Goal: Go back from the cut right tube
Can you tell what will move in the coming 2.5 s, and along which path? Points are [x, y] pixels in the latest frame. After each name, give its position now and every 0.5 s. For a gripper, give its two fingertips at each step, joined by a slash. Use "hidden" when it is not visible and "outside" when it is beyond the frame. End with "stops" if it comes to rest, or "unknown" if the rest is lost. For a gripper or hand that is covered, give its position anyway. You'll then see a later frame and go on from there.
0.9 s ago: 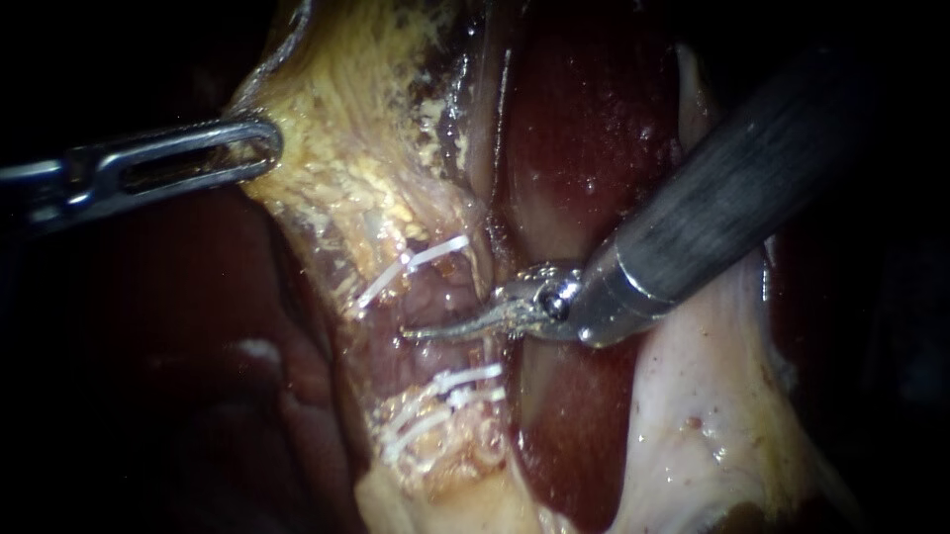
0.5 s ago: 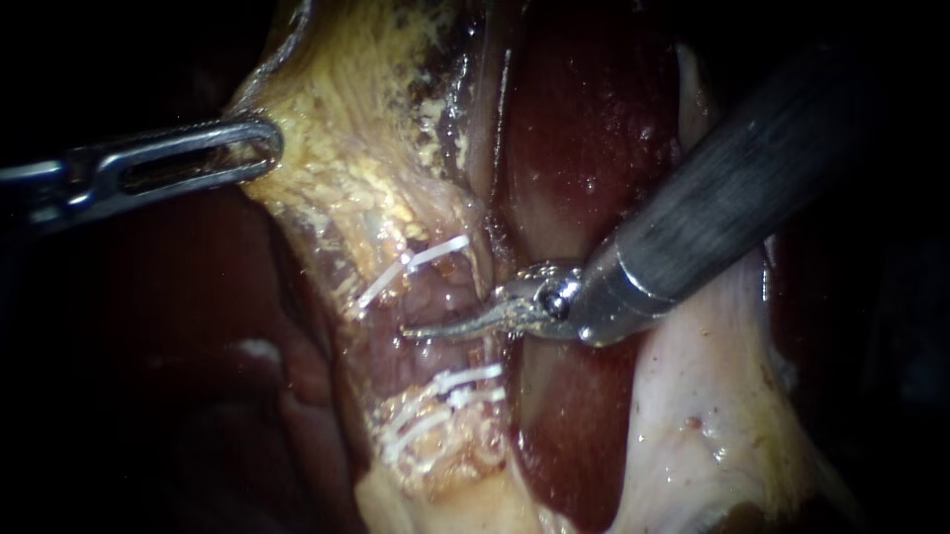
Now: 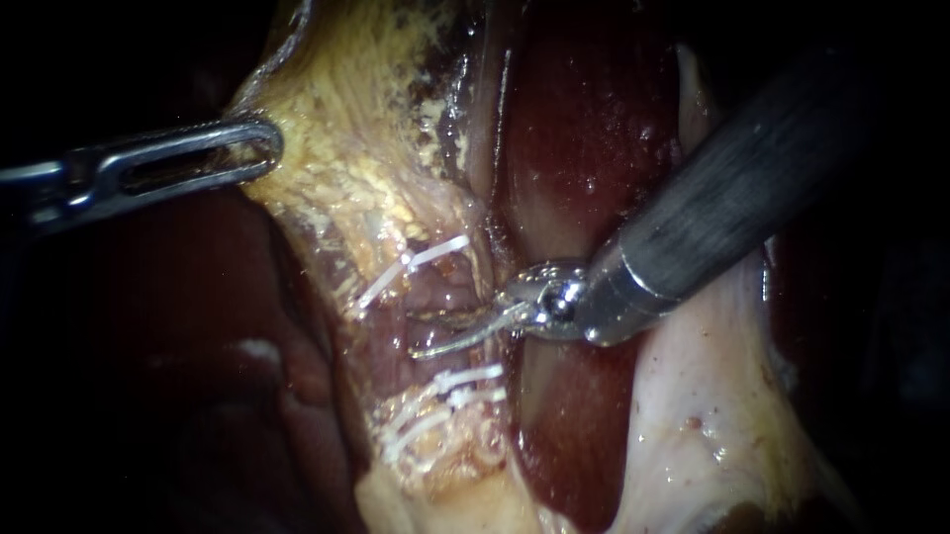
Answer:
yellowish gallbladder tissue: [368, 131] [368, 131] [371, 131] [379, 131] [406, 136] [433, 141]
left gripper: [282, 139]/[278, 151] [281, 139]/[276, 151] [285, 143]/[281, 155] [301, 147]/[297, 159] [359, 154]/[355, 166] [417, 162]/[413, 174]
right gripper: [407, 314]/[411, 356] [435, 332]/[442, 387] [531, 288]/[547, 357] [607, 252]/[630, 332] stops

